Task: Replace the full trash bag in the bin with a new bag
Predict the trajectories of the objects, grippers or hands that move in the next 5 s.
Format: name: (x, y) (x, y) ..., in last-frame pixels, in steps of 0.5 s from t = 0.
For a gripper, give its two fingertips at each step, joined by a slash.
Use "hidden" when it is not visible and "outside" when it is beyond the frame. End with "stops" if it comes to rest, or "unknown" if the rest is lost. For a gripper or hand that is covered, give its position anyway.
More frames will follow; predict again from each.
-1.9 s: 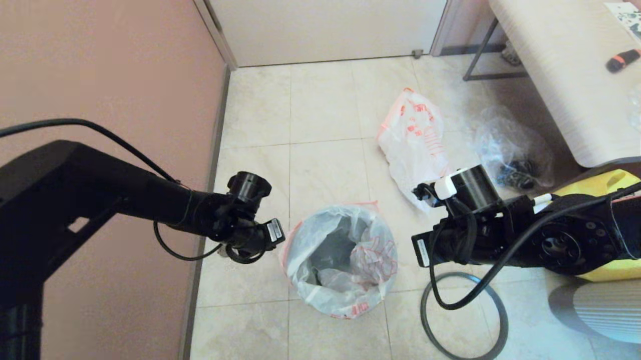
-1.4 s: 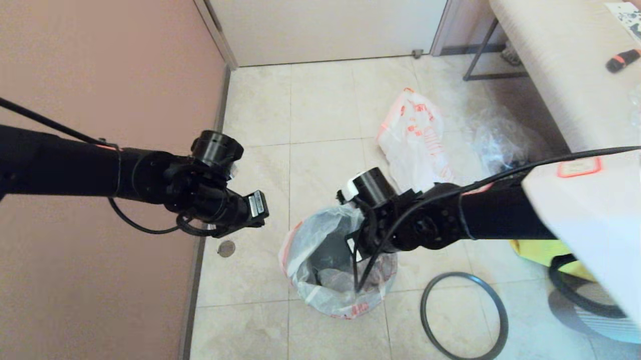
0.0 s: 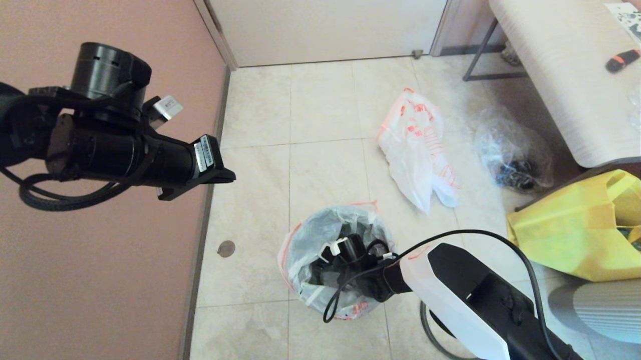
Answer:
gray plastic bin ring: (464, 316) (464, 316) (464, 316) (464, 316) (464, 316) (464, 316) (463, 313) (461, 308) (499, 237) (509, 183) (473, 189)
robot's left gripper: (232, 178)/(233, 178) (237, 180)/(238, 179) (254, 198)/(255, 198) (255, 207)/(256, 207) (256, 212)/(257, 211) (253, 208)/(254, 208) (245, 202)/(246, 202) (240, 195)/(241, 195) (246, 203)/(247, 203) (234, 195)/(235, 195) (250, 214)/(251, 214)
robot's right gripper: (352, 261)/(352, 260) (352, 247)/(352, 246) (430, 280)/(431, 280) (509, 284)/(510, 284) (494, 283)/(505, 278) (479, 286)/(502, 277) (494, 297)/(498, 296) (502, 299)/(504, 299) (537, 244)/(539, 244) (590, 176)/(592, 176) (549, 172)/(552, 172)

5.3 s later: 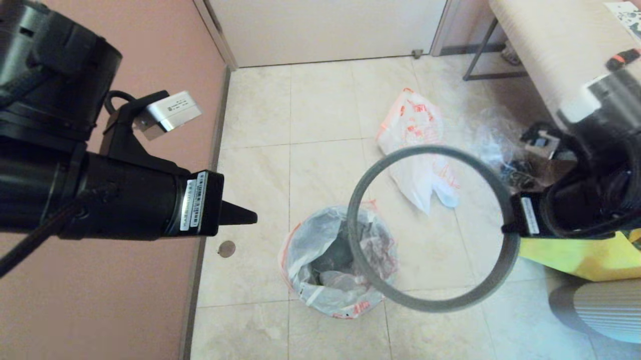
gray plastic bin ring: (434, 228) (354, 267) (334, 281) (337, 270) (341, 260) (346, 260) (344, 265) (341, 260) stops
robot's left gripper: (252, 219)/(253, 218) (259, 227)/(260, 227) (261, 230)/(262, 230) stops
robot's right gripper: (509, 225)/(512, 225) (421, 252)/(423, 252) (390, 262)/(392, 262) (396, 259)/(398, 259) (392, 248)/(394, 248) (400, 248)/(401, 247) (397, 253)/(399, 252) (394, 249)/(395, 249) (397, 247)/(399, 247) (388, 248)/(400, 244) (383, 246)/(416, 238)

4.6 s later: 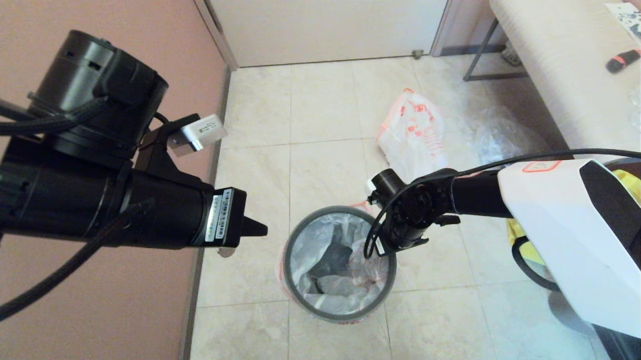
robot's left gripper: (263, 231)/(264, 231) (266, 238)/(267, 238) (296, 244)/(296, 244) (296, 255)/(296, 255) (296, 268)/(297, 268) (295, 269)/(296, 269) (299, 258)/(300, 258) (289, 255)/(290, 255) (163, 242)/(164, 242) (16, 251)/(18, 250) outside
robot's right gripper: (384, 247)/(401, 242) (383, 246)/(418, 240) (382, 249)/(383, 249) (378, 255)/(378, 255) (377, 256)/(377, 256) (379, 259)/(380, 259) (381, 250)/(381, 250) (419, 241)/(420, 241) (519, 277)/(520, 277) (629, 296)/(630, 296) outside

